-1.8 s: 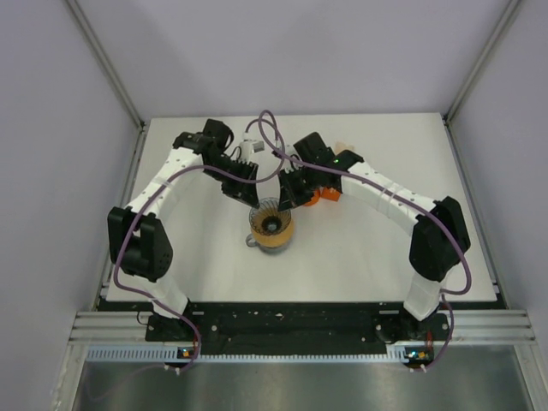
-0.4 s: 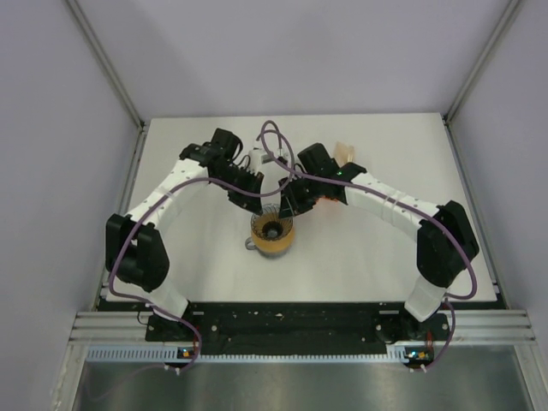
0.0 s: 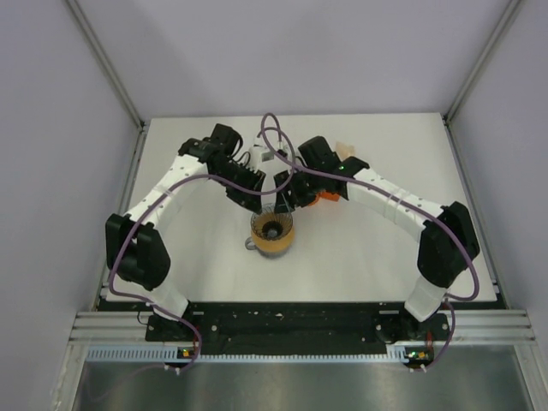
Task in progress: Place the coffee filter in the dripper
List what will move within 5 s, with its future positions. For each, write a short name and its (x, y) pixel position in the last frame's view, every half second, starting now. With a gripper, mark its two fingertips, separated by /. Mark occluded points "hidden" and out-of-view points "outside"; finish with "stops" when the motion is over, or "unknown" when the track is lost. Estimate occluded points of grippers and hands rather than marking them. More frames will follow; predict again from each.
white paper coffee filter: (342, 166) hidden (342, 166) (342, 166) (342, 166) (342, 166) (342, 166) (342, 163) (340, 150) (320, 151) (285, 181)
robot's left gripper: (256, 208)/(262, 212) (251, 188)/(263, 198) (220, 168)/(242, 173) (212, 170)/(233, 171) (212, 171)/(232, 171) (211, 172)/(230, 172) (210, 172)/(229, 171) (211, 172)/(229, 171) (212, 172)/(231, 172) (218, 170)/(235, 171) (253, 163)/(264, 180)
robot's right gripper: (275, 212)/(287, 206) (278, 205)/(297, 188) (332, 150)/(355, 138) (347, 145)/(357, 144) (338, 154)/(345, 154) (338, 157)/(345, 157) (338, 161)/(340, 161) (341, 152)/(341, 152) (350, 126)/(350, 126) (330, 127)/(330, 127) (289, 160)/(290, 160)

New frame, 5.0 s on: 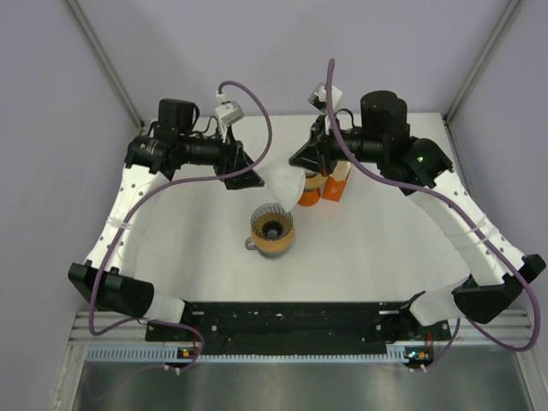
white paper coffee filter: (284, 182) (284, 184) (284, 186) (285, 189) (287, 190) (293, 184) (287, 206) (278, 217) (272, 216) (269, 213) (268, 209)
robot's left gripper: (255, 165)/(264, 182) (266, 184)/(266, 184) (266, 189)/(266, 189) (266, 190)/(266, 190) (269, 190)/(269, 190) (250, 163)/(264, 175) (247, 169)/(264, 175) (249, 184)/(264, 188) (251, 200)/(265, 204) (256, 207)/(256, 207) (250, 209)/(250, 209)
robot's right gripper: (289, 161)/(289, 160) (286, 167)/(287, 166) (317, 187)/(324, 168) (303, 193)/(308, 177) (292, 183)/(292, 180) (297, 175)/(297, 175) (286, 200)/(287, 200) (283, 207)/(283, 207) (280, 209)/(280, 209) (280, 209)/(281, 209) (284, 210)/(284, 210)

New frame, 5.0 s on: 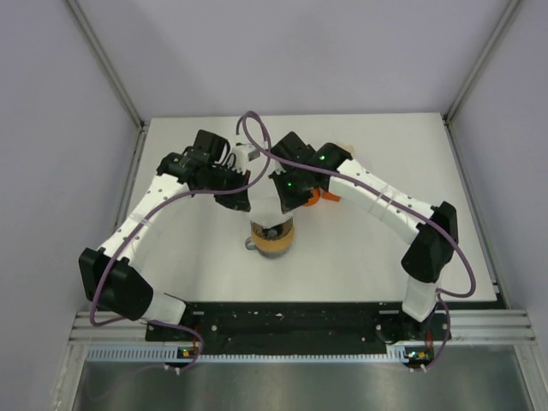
white paper coffee filter: (268, 209) (268, 216) (268, 212) (271, 216) stops
robot's left gripper: (250, 209)/(250, 209) (256, 214)/(256, 214) (256, 215)/(256, 215) (257, 212)/(260, 214) (249, 199)/(262, 208) (237, 207)/(251, 206) (243, 213)/(255, 210) (245, 218)/(254, 214) (252, 217)/(254, 216) stops
robot's right gripper: (284, 211)/(284, 210) (283, 214)/(286, 213) (282, 217)/(289, 214) (284, 208)/(289, 205) (274, 208)/(274, 208) (272, 226)/(272, 226) (271, 229)/(271, 229) (269, 233)/(269, 233) (269, 233)/(269, 233) (269, 224)/(270, 224) (271, 212)/(271, 212)

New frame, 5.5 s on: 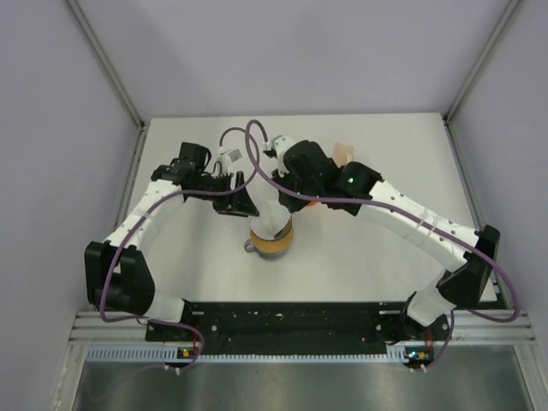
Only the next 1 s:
robot's left gripper: (249, 215)/(259, 213) (228, 192)/(245, 191) (177, 189)/(202, 185)
robot's right gripper: (281, 200)/(281, 199) (323, 179)/(345, 173) (382, 180)/(412, 184)

